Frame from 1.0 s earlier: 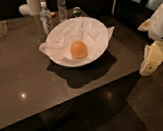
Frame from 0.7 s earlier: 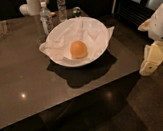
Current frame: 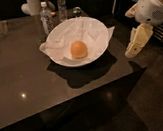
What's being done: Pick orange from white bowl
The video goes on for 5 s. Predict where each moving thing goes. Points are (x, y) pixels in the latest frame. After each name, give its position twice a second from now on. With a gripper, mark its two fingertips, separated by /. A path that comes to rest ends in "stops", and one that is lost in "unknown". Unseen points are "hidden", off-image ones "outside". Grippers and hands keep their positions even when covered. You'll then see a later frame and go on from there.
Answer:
right gripper: (129, 56)/(126, 15) (118, 53)/(117, 15) (109, 51)/(107, 15) (101, 49)/(98, 15) (92, 47)/(89, 15) (81, 47)/(77, 18) (76, 46)/(71, 20) (79, 54)/(77, 28) (83, 61)/(82, 37) (82, 58)/(80, 38) (80, 54)/(79, 35)
left gripper: outside (0, 0)/(7, 6) (0, 2)/(10, 9) (0, 6)/(14, 13) (1, 10)/(19, 17) (10, 16)/(15, 18) (7, 20)/(9, 19) outside outside outside outside

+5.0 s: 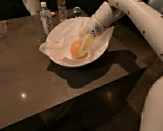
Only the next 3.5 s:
orange: (79, 49) (79, 49) (79, 49) (80, 49) (80, 49) (83, 46) (85, 41) (87, 38)
right gripper: (80, 54)/(79, 35) (80, 55)/(80, 39) (80, 58)/(80, 41) (79, 57)/(79, 42) (78, 56)/(79, 42) (80, 54)/(81, 39) (83, 51)/(84, 32) (85, 50)/(86, 28)

